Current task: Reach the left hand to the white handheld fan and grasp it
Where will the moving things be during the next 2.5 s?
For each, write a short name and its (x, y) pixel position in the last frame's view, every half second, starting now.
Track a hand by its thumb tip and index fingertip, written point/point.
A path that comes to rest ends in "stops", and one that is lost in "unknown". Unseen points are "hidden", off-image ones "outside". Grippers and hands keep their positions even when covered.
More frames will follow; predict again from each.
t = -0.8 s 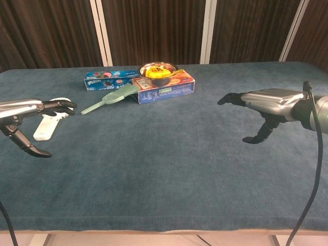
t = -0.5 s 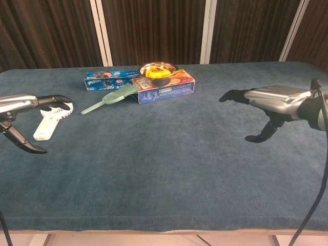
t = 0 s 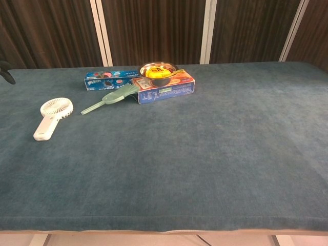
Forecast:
left robot hand: (0, 93)/(14, 84) (31, 99)/(37, 95) (47, 106)/(50, 106) (47, 113)/(50, 112) (47, 119)/(51, 117) (48, 120)/(52, 118)

